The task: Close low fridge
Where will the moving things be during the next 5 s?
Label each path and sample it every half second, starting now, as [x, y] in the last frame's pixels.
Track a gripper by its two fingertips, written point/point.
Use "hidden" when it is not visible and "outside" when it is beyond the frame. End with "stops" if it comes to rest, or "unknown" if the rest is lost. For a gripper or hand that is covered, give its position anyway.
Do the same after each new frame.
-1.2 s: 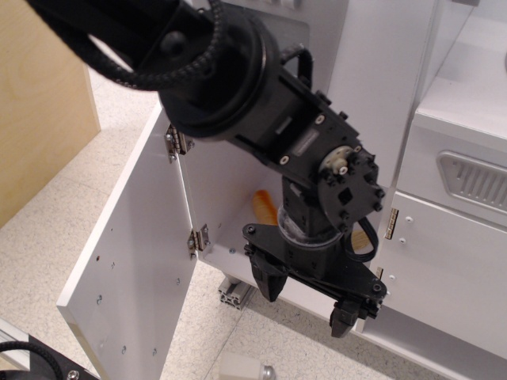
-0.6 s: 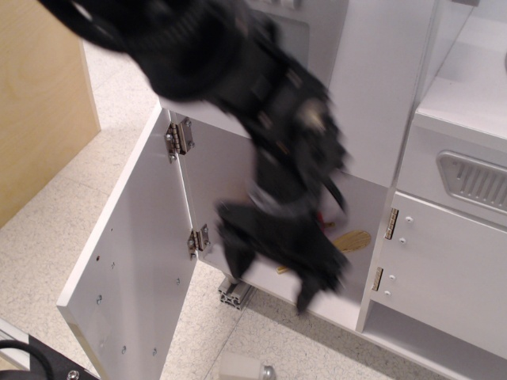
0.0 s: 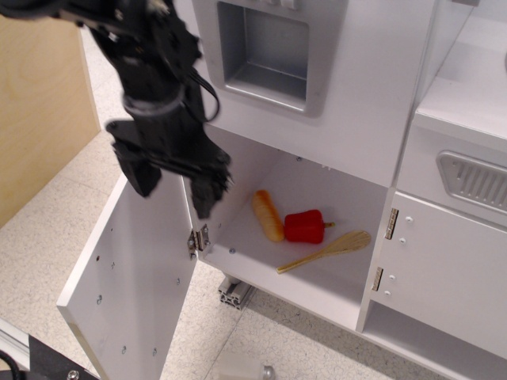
white lower fridge door: [138, 275] [138, 275] [138, 275] [178, 273] [219, 270] [221, 269] [224, 268] [227, 266] [242, 258] [265, 241] [274, 230]
black robot gripper: [145, 196]/[203, 218] [118, 178]/[171, 199] [107, 189]/[160, 210] [148, 215]/[204, 234] [179, 233]/[236, 252] [160, 238]/[213, 259] [141, 244]/[189, 266] [155, 256]/[201, 277] [194, 261]/[241, 278] [236, 248]/[286, 261] [259, 243]/[309, 255]

